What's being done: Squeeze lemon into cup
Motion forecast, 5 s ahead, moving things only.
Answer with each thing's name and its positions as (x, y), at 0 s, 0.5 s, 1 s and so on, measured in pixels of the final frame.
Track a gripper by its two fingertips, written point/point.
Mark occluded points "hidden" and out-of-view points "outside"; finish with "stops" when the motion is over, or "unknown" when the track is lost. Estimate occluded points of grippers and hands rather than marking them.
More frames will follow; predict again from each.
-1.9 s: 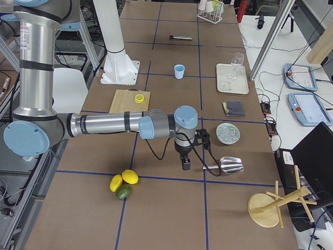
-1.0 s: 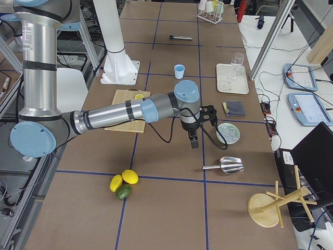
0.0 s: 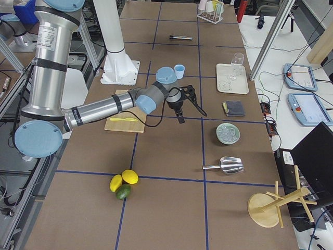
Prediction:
robot's right gripper: (179, 110)/(183, 123) (164, 96)/(165, 108) (152, 93)/(151, 104) (145, 92)/(144, 102) (142, 91)/(142, 101) (142, 92)/(141, 101) (142, 92)/(141, 101) (141, 94)/(140, 102) stops

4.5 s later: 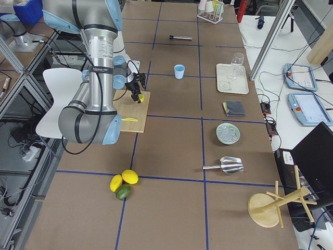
lemon slice: (141, 97) (144, 96) (146, 96) (147, 95) (147, 94) (148, 89) (148, 82) (155, 74) (167, 65) (180, 60) (185, 61)
lemon slice: (140, 98) (141, 96) (142, 94) (142, 93) (142, 92) (143, 87) (143, 80) (151, 71) (163, 62) (176, 57) (182, 58)
robot's right gripper: (140, 96)/(140, 103) (140, 96)/(140, 103) (141, 96)/(140, 100) (141, 96)/(141, 100) (142, 94)/(141, 98) (142, 90)/(141, 94) (142, 83)/(142, 87) (148, 73)/(148, 76) (162, 65)/(162, 68) (176, 59)/(175, 62) (180, 62)/(179, 65)

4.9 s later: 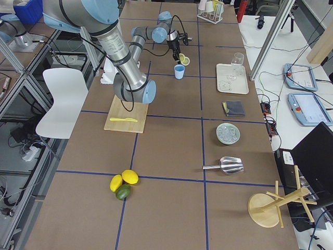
lemon slice: (185, 61) (185, 64) (185, 66) (184, 66) (189, 72) (193, 77) (194, 79) (194, 79) hidden hidden (194, 79)
lemon slice: (182, 58) (182, 61) (181, 63) (180, 63) (180, 66) (180, 69) (180, 69) (180, 69) hidden hidden (180, 69)
robot's left gripper: outside outside outside outside outside outside outside outside outside/(196, 1) (198, 11)/(195, 15) (193, 24)/(191, 28)
robot's right gripper: (180, 61)/(179, 64) (181, 66)/(180, 68) (179, 65)/(179, 68) (178, 65)/(177, 68) (178, 63)/(177, 70) (180, 61)/(179, 68) (190, 66)/(191, 74) (203, 82)/(208, 91) (206, 118)/(213, 131) (192, 147)/(197, 164) (189, 150)/(194, 167)

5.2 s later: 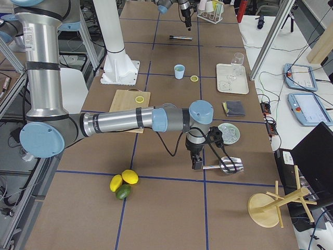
steel muddler with black tip: (181, 37) (181, 37) (181, 37) (181, 37) (181, 37) (184, 37) (187, 36) (187, 37) (186, 41) (185, 47) (184, 54)
robot's left gripper: (190, 27)/(190, 31) (188, 32)/(186, 36) (186, 36)/(185, 39) (187, 37)/(186, 41) (187, 39)/(186, 41) (187, 39)/(187, 41) (194, 37)/(193, 38) (197, 28)/(195, 28) (191, 35)/(188, 35) (193, 42)/(189, 43) (190, 51)/(187, 52)
robot's right gripper: (189, 150)/(194, 167) (189, 151)/(194, 168) (189, 151)/(194, 168) (188, 152)/(193, 169) (189, 152)/(194, 169) (189, 152)/(194, 169) (189, 152)/(194, 169) (189, 152)/(193, 170) (188, 154)/(192, 172) stops

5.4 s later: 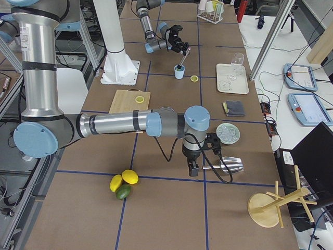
steel muddler with black tip: (184, 58) (181, 63) (185, 57) (189, 50) (193, 44) (195, 39) (194, 30) (193, 29) (191, 31) (189, 33) (187, 36)
robot's left gripper: (189, 53)/(186, 54) (186, 59)/(183, 60) (186, 55)/(183, 56) (192, 44)/(189, 45) (200, 39)/(196, 41) (203, 37)/(200, 38) (202, 30)/(200, 32) (198, 29)/(197, 31) (198, 31)/(198, 33) (194, 36)/(194, 38) (191, 39)/(191, 41)

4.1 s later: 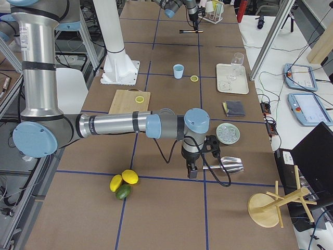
steel muddler with black tip: (191, 31) (189, 34) (186, 37) stops
robot's left gripper: (197, 32)/(197, 33) (193, 37)/(192, 39) (191, 39)/(191, 41) (191, 39)/(191, 41) (191, 38)/(190, 41) (192, 32)/(190, 39) (203, 6)/(199, 13) outside outside/(183, 0) stops

